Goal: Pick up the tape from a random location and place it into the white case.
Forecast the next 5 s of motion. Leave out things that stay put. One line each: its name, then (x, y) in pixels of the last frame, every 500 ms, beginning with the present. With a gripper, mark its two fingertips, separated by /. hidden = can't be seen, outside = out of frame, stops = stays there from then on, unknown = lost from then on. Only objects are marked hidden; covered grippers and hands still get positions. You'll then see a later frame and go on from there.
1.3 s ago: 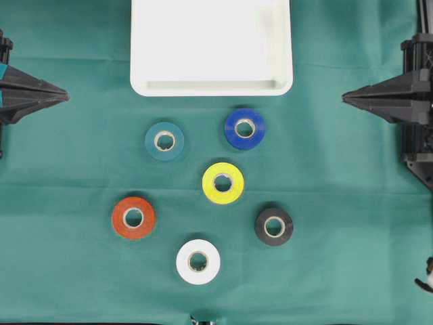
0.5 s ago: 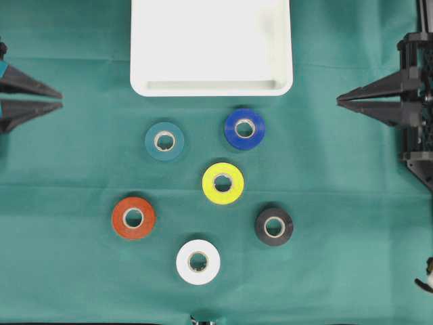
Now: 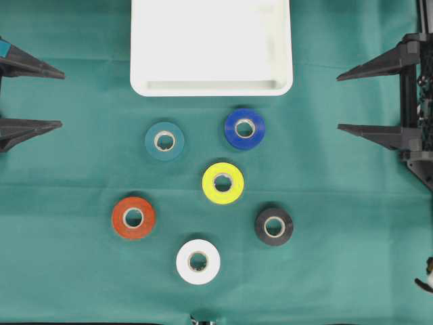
robot's left gripper: (68, 72)/(62, 132) (68, 72)/(62, 132) (76, 69)/(70, 129) (118, 86)/(110, 148) (121, 104)/(108, 167) (123, 110)/(109, 172) (180, 124)/(166, 187) (232, 140)/(218, 206) (239, 148)/(227, 210) (244, 150)/(235, 210) (242, 143)/(234, 203)

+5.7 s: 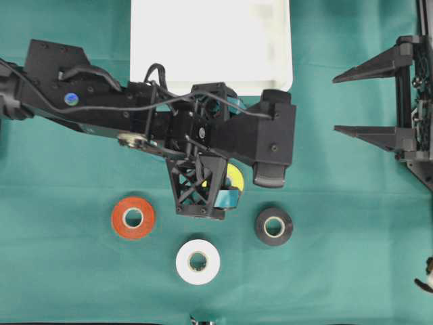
yellow tape roll: (223, 183) (223, 183) (223, 183) (223, 183) (223, 183) (222, 183) (221, 183) (221, 180) (221, 175) (225, 170) (214, 161)
robot's left gripper: (244, 140)/(237, 199) (244, 153)/(238, 204) (231, 148)/(227, 194) (224, 149)/(221, 192) (225, 148)/(222, 190) (219, 167)/(218, 178) (218, 167)/(217, 178) (225, 159)/(224, 171) (223, 152)/(222, 166) (229, 146)/(228, 160) (219, 134)/(218, 150)

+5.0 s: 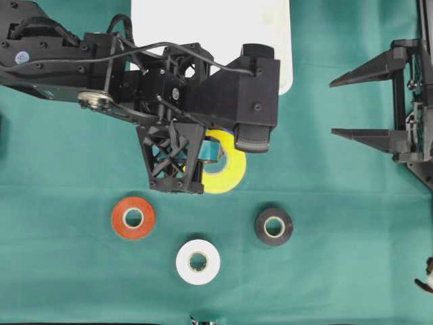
yellow tape roll: (214, 161) (214, 161) (214, 149) (208, 105) (196, 39) (195, 1) (217, 3) (218, 9) (208, 29) (205, 38) (203, 46)
robot's left gripper: (219, 134)/(218, 150) (219, 134)/(217, 150) (220, 133)/(218, 149) (207, 59)/(208, 74) outside/(196, 0) outside outside outside/(221, 4) (211, 10)/(214, 21) (202, 24)/(205, 34) (200, 9)/(211, 48)
robot's right gripper: (336, 136)/(333, 79) (336, 136)/(333, 79) (336, 136)/(333, 80) (336, 137)/(333, 80) (333, 138)/(330, 81) (332, 137)/(330, 80) (331, 137)/(328, 80) (329, 138)/(326, 82) (325, 139)/(322, 84) stops

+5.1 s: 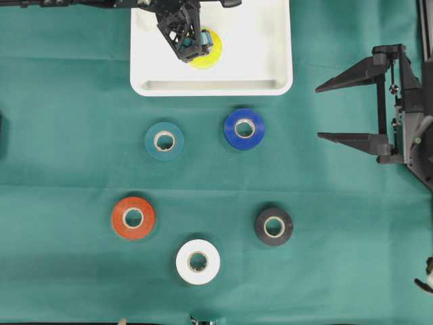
robot's left gripper: (200, 8)/(211, 49) (200, 8)/(210, 49) outside/(210, 30) outside/(211, 23) (206, 23)/(208, 78) (196, 77)/(194, 133) (158, 72)/(156, 129) (86, 64)/(83, 124) (62, 77)/(59, 132) (60, 78)/(57, 133) (60, 75)/(58, 129)

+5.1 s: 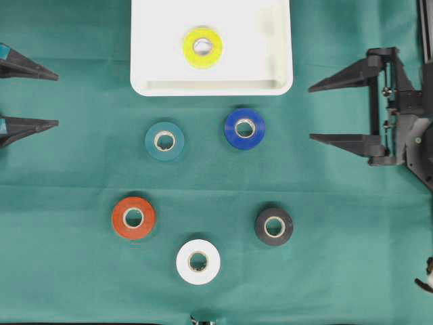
robot's left gripper: (60, 74)/(58, 128) (60, 73)/(59, 127) (59, 68)/(60, 121) (59, 68)/(60, 121) (60, 68)/(61, 121) (59, 65)/(61, 117) (59, 65)/(61, 118) stops
robot's right gripper: (314, 141)/(311, 87) (265, 142)/(264, 88) (258, 142)/(257, 88) (244, 145)/(247, 95) (249, 152)/(256, 104) (248, 156)/(255, 108) (245, 158)/(252, 111) (247, 164)/(254, 121) (242, 165)/(249, 123) (237, 168)/(243, 127) (237, 168)/(243, 129)

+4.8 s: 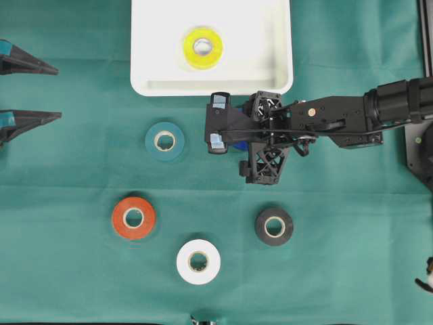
blue tape roll: (244, 129) (244, 129) (246, 128) (248, 125) (251, 120) (254, 114) (261, 100) (269, 94) (270, 93) (271, 93) (269, 85)
robot's right gripper: (237, 168)/(243, 128) (242, 157)/(245, 137) (242, 154)/(245, 139) (243, 151)/(246, 135) (247, 146)/(250, 129) (248, 141)/(251, 122) (256, 128)/(260, 108) (264, 124)/(268, 103) (265, 124)/(269, 103) (266, 124)/(270, 103) (265, 110)/(270, 89)

